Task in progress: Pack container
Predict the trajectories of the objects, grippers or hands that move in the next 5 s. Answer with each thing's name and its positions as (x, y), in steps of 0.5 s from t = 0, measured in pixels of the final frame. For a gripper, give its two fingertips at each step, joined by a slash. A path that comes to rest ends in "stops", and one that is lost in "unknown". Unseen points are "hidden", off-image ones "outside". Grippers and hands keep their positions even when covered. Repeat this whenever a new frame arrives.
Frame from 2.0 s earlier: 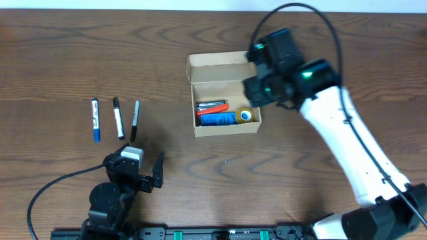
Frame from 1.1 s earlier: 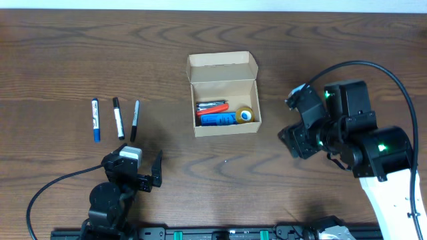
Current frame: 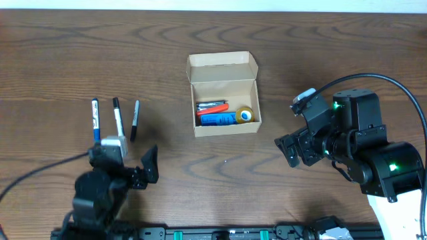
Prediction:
white marker with black cap: (119, 119) (119, 119) hidden (119, 119) (119, 119) (119, 119) (119, 119) (122, 119) (139, 79) hidden hidden
robot's left gripper: (121, 144)/(155, 146) (117, 116)/(154, 114) (116, 102)/(152, 99) (95, 114)/(128, 106) (104, 117)/(130, 111) (110, 119)/(128, 114) (114, 116)/(121, 114) (119, 116)/(121, 115) (131, 70)/(133, 70) (205, 81)/(206, 82) (224, 106)/(224, 108)

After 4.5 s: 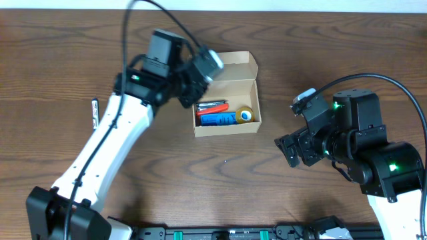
robot's left gripper: (205, 81)/(206, 82) (224, 106)/(224, 108) (223, 113)/(223, 114) (233, 119)/(233, 120) (231, 117)/(231, 118) (229, 116)/(229, 124) (230, 113)/(230, 117) (215, 73)/(216, 73) (130, 75)/(131, 75) (67, 94)/(104, 93) (64, 91)/(101, 88)

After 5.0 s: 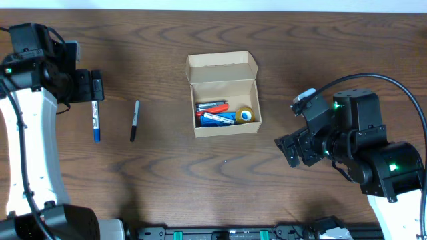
white marker with blue cap: (96, 120) (96, 120) (96, 120) (96, 120) (96, 120) (98, 120) (100, 122) (108, 99) (167, 73) hidden hidden
robot's left gripper: (64, 91)/(101, 88) (76, 102)/(108, 99) (79, 114)/(110, 110) (85, 119)/(112, 115) (87, 118)/(112, 114) (93, 117)/(104, 116) (99, 118)/(101, 118) (105, 101)/(106, 101) (176, 61)/(178, 62) (219, 94)/(219, 96) (226, 103)/(226, 105)

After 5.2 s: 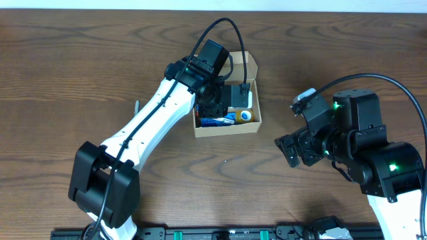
robot's left gripper: (225, 105)/(225, 107) (227, 107)/(227, 109) (226, 110)/(226, 113) (225, 107)/(226, 116) (215, 63)/(220, 73) (122, 61)/(143, 69) (104, 82)/(137, 88) (118, 99)/(149, 103) (119, 109)/(149, 111) (117, 117)/(148, 118) (120, 124)/(148, 124)

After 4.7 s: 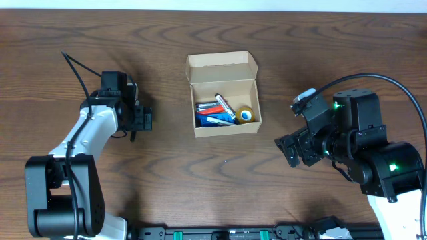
slim grey marker with black cap: (135, 121) (135, 121) (135, 121) (135, 121) (135, 121) hidden hidden hidden hidden (218, 108) (218, 108)
robot's left gripper: (119, 121)/(147, 121) (120, 125)/(147, 124) (123, 128)/(146, 127) (129, 128)/(140, 127) (133, 128)/(135, 128) (132, 97)/(133, 97) (203, 86)/(203, 87) (218, 104)/(218, 105) (214, 105)/(214, 108) (214, 102)/(214, 110) (210, 94)/(211, 94)

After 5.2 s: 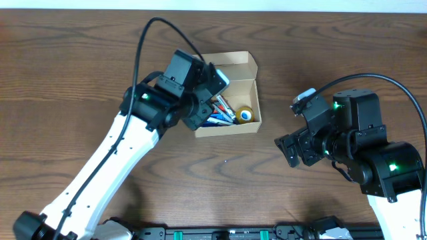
robot's left gripper: (203, 104)/(203, 105) (195, 110)/(195, 110) (162, 92)/(162, 92) (171, 73)/(171, 73) (171, 65)/(172, 65) (177, 69)/(177, 69) (180, 69)/(180, 69) (186, 70)/(186, 70) (191, 63)/(191, 63) (193, 53)/(194, 53) (192, 42)/(192, 42)
robot's right gripper: (277, 141)/(310, 122) (277, 141)/(310, 122) (271, 134)/(297, 118) (271, 85)/(271, 85) (274, 72)/(274, 72) (260, 75)/(260, 75) (257, 71)/(257, 71) (249, 73)/(249, 73) (250, 63)/(250, 63) (253, 59)/(253, 59) (252, 57)/(252, 57)

